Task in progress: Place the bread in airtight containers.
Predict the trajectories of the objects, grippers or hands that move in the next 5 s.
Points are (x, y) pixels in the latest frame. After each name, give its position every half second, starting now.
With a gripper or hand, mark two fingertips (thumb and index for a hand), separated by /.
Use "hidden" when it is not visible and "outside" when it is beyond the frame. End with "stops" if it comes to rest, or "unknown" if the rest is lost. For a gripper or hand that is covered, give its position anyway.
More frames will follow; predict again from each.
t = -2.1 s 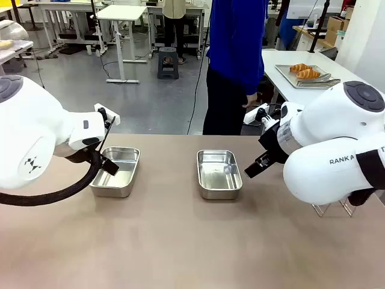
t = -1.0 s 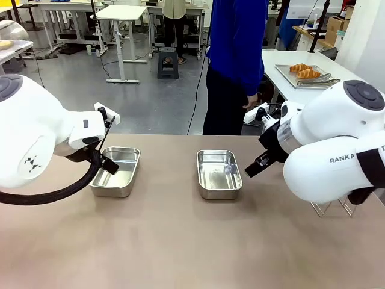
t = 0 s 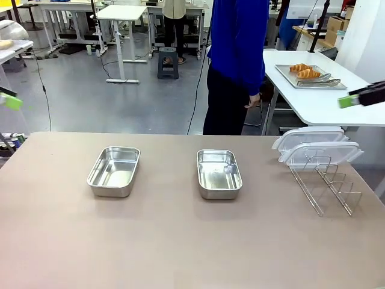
golden croissant: (309, 74) (309, 74) (309, 74) (309, 74) (309, 74) (309, 74) (294, 65) (261, 69) (228, 72) (183, 77) (170, 79)
golden croissant: (300, 69) (300, 69) (300, 69) (300, 69) (300, 69) hidden (290, 59) (270, 65) (250, 72) (210, 78) (199, 81)
metal baking tray: (310, 76) (310, 76) (310, 76) (310, 76) (310, 76) (310, 76) (294, 70) (262, 73) (230, 75) (184, 81) (171, 83)
metal tongs: (319, 81) (319, 81) (319, 81) (319, 81) (319, 81) (319, 81) (303, 73) (254, 73) (206, 74) (156, 77) (139, 78)
hand on the left: (257, 104)/(245, 107) (258, 104)/(245, 107) (262, 99)/(251, 102) (269, 90)/(260, 94) (276, 82)/(269, 86) (318, 82)/(316, 90) (292, 75)/(290, 82) (239, 71)/(237, 79) (186, 68)/(184, 75) (140, 72)/(135, 77) (128, 72)/(122, 77)
hand on the right: outside outside outside outside outside outside (281, 54)/(284, 57) (272, 61)/(276, 64) (263, 67)/(268, 71) (227, 74)/(232, 80) (218, 78)/(224, 85)
robot's left gripper: (18, 110)/(14, 100) outside stops
robot's right gripper: (352, 98)/(343, 103) (373, 107)/(375, 116) (373, 116)/(377, 124) stops

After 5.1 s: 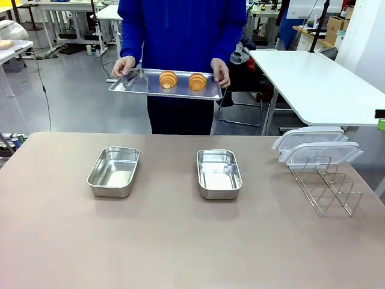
golden croissant: (168, 79) (156, 83) (164, 84) (166, 80) (173, 76) (174, 75) (175, 76) (175, 77) (173, 78) stops
golden croissant: (197, 82) (185, 85) (194, 85) (196, 82) (202, 78) (204, 77) (205, 76) (205, 76) (203, 78) stops
metal baking tray: (168, 84) (156, 86) (164, 88) (166, 84) (173, 80) (175, 79) (176, 80) (176, 80) (174, 81) stops
metal tongs: (136, 78) (123, 80) (130, 82) (133, 79) (140, 74) (142, 74) (143, 75) (143, 75) (154, 69) (166, 65) (164, 68)
hand on the left: (125, 72)/(119, 76) (112, 75)/(106, 78) (119, 78)/(112, 82) (122, 74)/(115, 78) (128, 70)/(123, 74) (133, 69)/(125, 74) (142, 66)/(130, 75) (150, 68)/(134, 75) (158, 64)/(144, 70) (165, 59)/(155, 65) (164, 61)/(154, 68)
hand on the right: (217, 79)/(223, 85) (204, 81)/(210, 88) (213, 81)/(219, 87) (215, 78)/(221, 84) (222, 75)/(227, 80) (224, 75)/(228, 80) (224, 74)/(228, 79) (224, 73)/(228, 78) (221, 74)/(226, 79) stops
robot's left gripper: outside outside outside outside (47, 79)/(24, 77) (63, 107)/(30, 107) (64, 105)/(31, 105) (86, 134)/(56, 133) (102, 151)/(72, 151) (106, 163)/(78, 163) (106, 168)/(83, 168)
robot's right gripper: (375, 115)/(379, 124) (375, 115)/(379, 124) (375, 115)/(379, 124) (364, 110)/(364, 117) (301, 86)/(282, 90) (280, 123)/(255, 126) (280, 121)/(256, 124) (269, 144)/(241, 145) (257, 158)/(228, 158) (251, 165)/(224, 165) (245, 173)/(224, 173)

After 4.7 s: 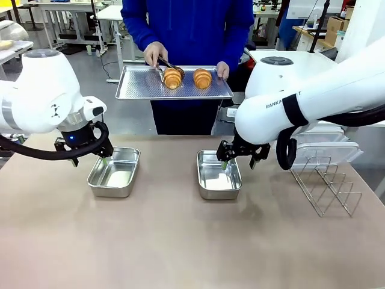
stainless steel container: (114, 172) (114, 172) (111, 171) (110, 169) (108, 163) (107, 143) (109, 138) stops
stainless steel container: (219, 175) (219, 175) (219, 175) (221, 173) (224, 167) (235, 144) (239, 137) stops
golden croissant: (172, 78) (170, 78) (156, 77) (165, 77) (173, 77) (173, 75) (167, 75) (143, 79) (120, 123) (119, 138) (119, 138)
golden croissant: (202, 78) (202, 78) (203, 77) (203, 78) (203, 79) (203, 77) (203, 76) (205, 77) (210, 78) (211, 78) (199, 78)
metal baking tray: (173, 82) (173, 81) (174, 81) (174, 82) (174, 82) (173, 81) (174, 80) (177, 82) (182, 83) (184, 84) (171, 83)
metal tongs: (167, 67) (163, 68) (152, 69) (159, 69) (165, 69) (165, 67) (160, 66) (138, 66) (119, 99) (119, 102) (129, 88)
hand on the left: (166, 60)/(155, 66) (162, 62)/(153, 69) (155, 63)/(142, 69) (160, 63)/(149, 70) (164, 63)/(155, 70) (164, 61)/(155, 68) (160, 61)/(150, 68) (144, 62)/(128, 68) (128, 89)/(108, 95) (129, 92)/(109, 99) (137, 80)/(119, 84)
robot's left gripper: (108, 166)/(80, 166) (98, 170)/(90, 170) (94, 171)/(92, 171) (94, 171)/(93, 171) (93, 166)/(91, 166) (94, 143)/(92, 143) (95, 139)/(94, 139) stops
robot's right gripper: (250, 169)/(223, 169) (238, 174)/(231, 174) (236, 175)/(235, 175) (237, 175)/(235, 175) (240, 169)/(238, 168) (255, 142)/(253, 142) (257, 138)/(256, 138) stops

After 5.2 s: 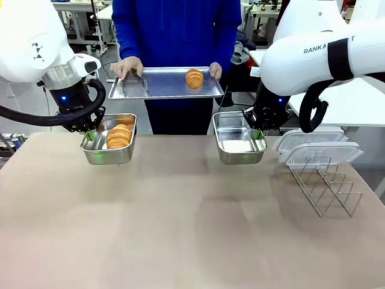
stainless steel container: (109, 139) (109, 141) (106, 154) (112, 163) (116, 171) stops
golden croissant: (119, 138) (118, 139) (114, 154) (119, 163) (124, 171) stops
golden croissant: (194, 78) (177, 77) (178, 73) (184, 72) (190, 72) (196, 73) (197, 69) (202, 71) (224, 109) (232, 133) (231, 141)
metal baking tray: (165, 83) (149, 79) (147, 76) (152, 76) (158, 76) (166, 80) (175, 80) (188, 83) (194, 83) stops
metal tongs: (133, 82) (114, 75) (112, 73) (145, 62) (174, 56) (184, 61) (184, 58) (187, 59) (209, 88) (218, 102) (205, 95)
hand on the left: (140, 75)/(123, 78) (121, 67)/(103, 72) (123, 67)/(103, 69) (149, 57)/(135, 63) (173, 49)/(163, 59) (181, 53)/(174, 62) (181, 51)/(173, 60) (183, 51)/(175, 62) (204, 74)/(194, 85) (212, 84)/(202, 95) (199, 79)/(188, 89)
hand on the right: (212, 76)/(217, 79) (196, 76)/(200, 80) (198, 72)/(203, 77) (203, 71)/(208, 75) (208, 70)/(213, 74) (215, 71)/(219, 75) (223, 73)/(228, 76) (232, 74)/(237, 77) stops
robot's left gripper: (95, 140)/(94, 140) (95, 142)/(93, 142) (92, 156)/(91, 156) (100, 167)/(99, 167) (103, 172)/(102, 172) (112, 169)/(90, 169) (97, 136)/(75, 137) (38, 125)/(32, 120) (3, 135)/(7, 120) (12, 133)/(15, 119) (11, 134)/(14, 119)

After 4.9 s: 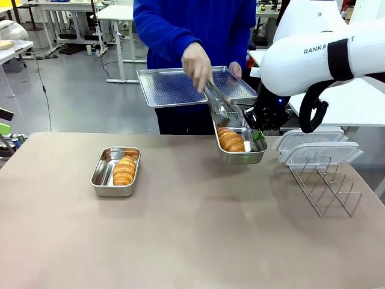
stainless steel container: (239, 138) (239, 138) (239, 138) (235, 148) (230, 157) (227, 165) stops
golden croissant: (231, 141) (231, 141) (231, 141) (227, 151) (223, 160) (219, 167) stops
metal baking tray: (194, 86) (185, 86) (155, 82) (180, 74) (205, 66) (231, 58) (260, 54) (278, 51) hidden (310, 75) (311, 76)
metal tongs: (218, 101) (154, 75) (119, 79) (148, 74) (177, 68) (210, 62) (261, 58) (291, 55) hidden (323, 79) (323, 81)
hand on the left: (211, 82)/(200, 92) (154, 69)/(142, 78) (125, 73)/(107, 76) (149, 68)/(135, 73) (172, 63)/(163, 69) (200, 58)/(195, 65) (249, 55)/(244, 61) (279, 53)/(274, 59) outside (324, 80)/(321, 86) (323, 81)/(319, 87)
hand on the right: (235, 75)/(239, 78) (230, 77)/(234, 79) (203, 77)/(208, 81) (218, 66)/(222, 68) (233, 54)/(236, 56) (247, 44)/(250, 46) (257, 41)/(260, 42) (263, 39)/(266, 40) outside outside outside
robot's right gripper: (257, 139)/(255, 139) (257, 139)/(255, 139) (257, 139)/(255, 139) (255, 145)/(253, 145) (246, 161)/(245, 161) (243, 167)/(241, 167) (250, 167)/(234, 166) (257, 142)/(234, 139) (265, 96)/(243, 93) (300, 112)/(297, 120) (303, 119)/(304, 131)

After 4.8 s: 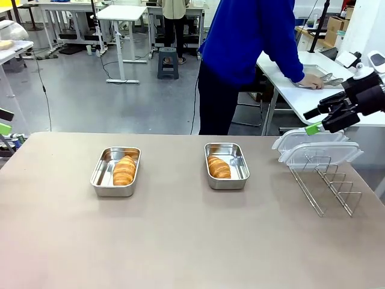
translucent plastic lid: (321, 155) (321, 155) (321, 155) (321, 155) (321, 155) (321, 155) (321, 155) (321, 153) (325, 146) (332, 126) (319, 90)
hand on the left: (323, 82)/(320, 88) (322, 80)/(318, 87) (243, 107)/(232, 110) (251, 102)/(239, 105) (258, 103)/(247, 105) (259, 104)/(247, 107) (241, 112)/(229, 113) (212, 96)/(208, 100) (183, 98)/(181, 103) (154, 105)/(153, 109) (142, 111)/(141, 116)
hand on the right: outside outside outside outside outside outside outside (250, 93)/(253, 99) (240, 96)/(240, 101) (225, 100)/(223, 104) (214, 111)/(212, 115)
robot's right gripper: (304, 119)/(306, 131) (305, 119)/(306, 132) (305, 119)/(306, 132) (309, 125)/(313, 141) (318, 126)/(327, 150) (318, 137)/(325, 160) (316, 148)/(317, 152) (318, 143)/(320, 151) (324, 144)/(325, 146) (337, 125)/(338, 128) (338, 76)/(339, 80)

